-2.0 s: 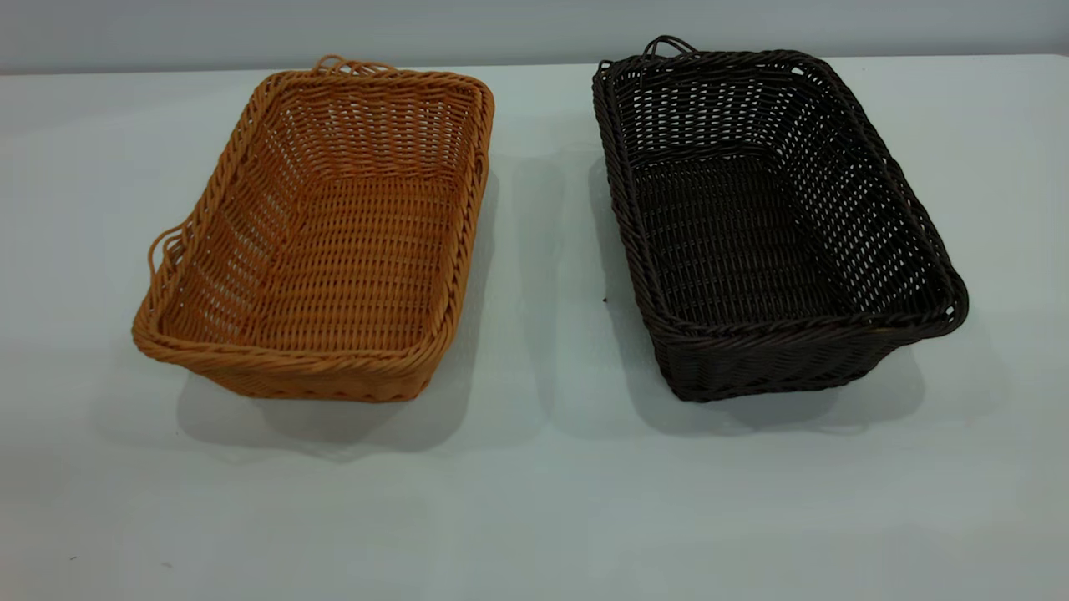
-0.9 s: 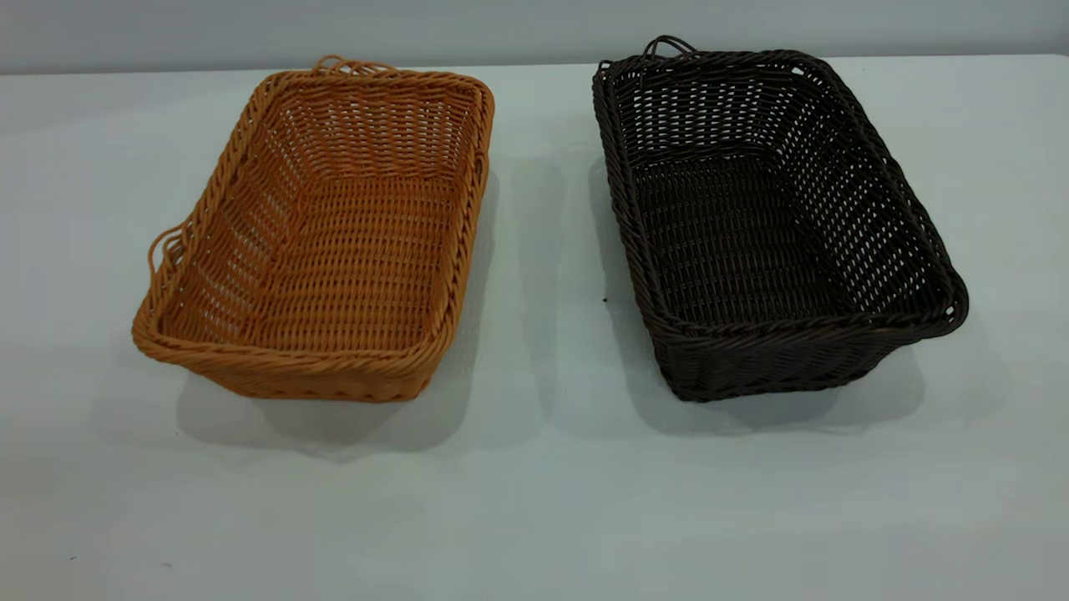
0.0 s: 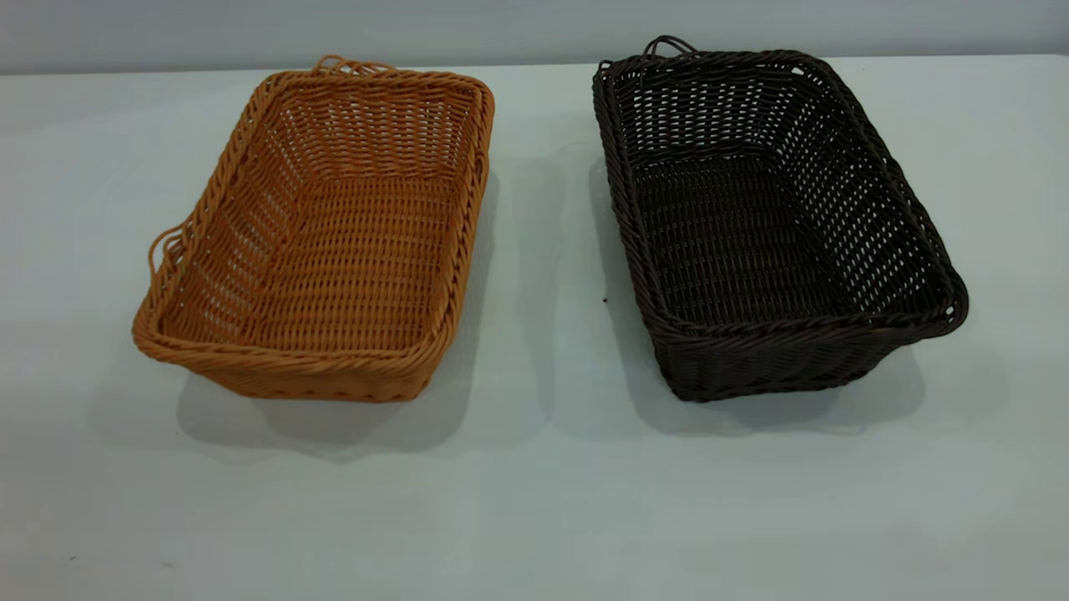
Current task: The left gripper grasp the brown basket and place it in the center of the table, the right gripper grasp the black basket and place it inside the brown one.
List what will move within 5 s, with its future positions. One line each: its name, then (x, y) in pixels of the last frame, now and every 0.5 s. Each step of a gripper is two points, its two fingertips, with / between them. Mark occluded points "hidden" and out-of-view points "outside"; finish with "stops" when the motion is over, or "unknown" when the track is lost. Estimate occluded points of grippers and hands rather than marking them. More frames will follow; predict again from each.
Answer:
brown wicker basket: (324, 237) (324, 237) (324, 237) (324, 237) (324, 237) (324, 237) (324, 237) (326, 236) (325, 238) (353, 258) (401, 286)
black wicker basket: (767, 225) (767, 225) (767, 225) (767, 225) (766, 225) (765, 225) (765, 225) (751, 223) (760, 143) (779, 68) (788, 37)
robot's left gripper: outside outside outside outside outside (69, 156)/(144, 151) (192, 231)/(257, 230) (227, 258)/(267, 259) (246, 249)/(254, 249) (307, 240)/(312, 246) (457, 233)/(456, 242)
robot's right gripper: outside outside (700, 284)/(782, 357) (696, 313)/(746, 395) (784, 310)/(826, 387) (784, 298)/(821, 366) (787, 309)/(822, 372) (791, 342)/(812, 377) (817, 309)/(822, 319) outside outside

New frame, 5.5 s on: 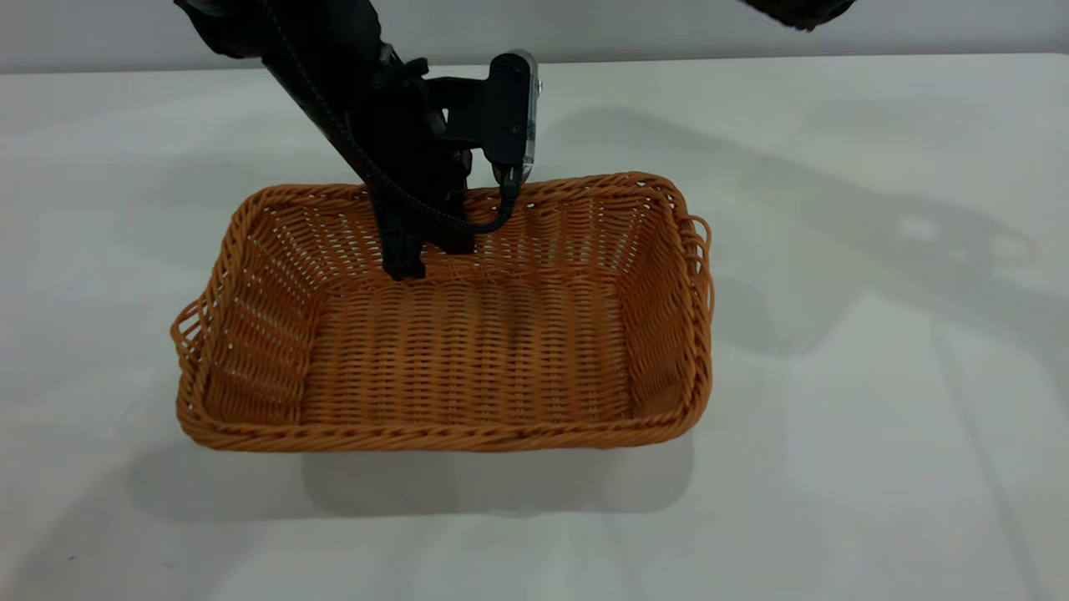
brown wicker basket: (448, 314) (471, 307) (484, 302) (484, 302) (484, 302) (484, 304) (506, 308) stops
black wicker basket: (797, 7) (819, 5) (855, 2) (837, 17) (559, 149) (481, 225) (504, 257) stops
robot's left gripper: (463, 239)/(463, 247) (484, 238)/(483, 251) (510, 129)/(511, 182) outside outside stops
robot's right gripper: outside outside outside outside (685, 143)/(696, 150) (690, 251)/(700, 256) (703, 259)/(725, 266) (710, 177)/(781, 188) outside outside outside

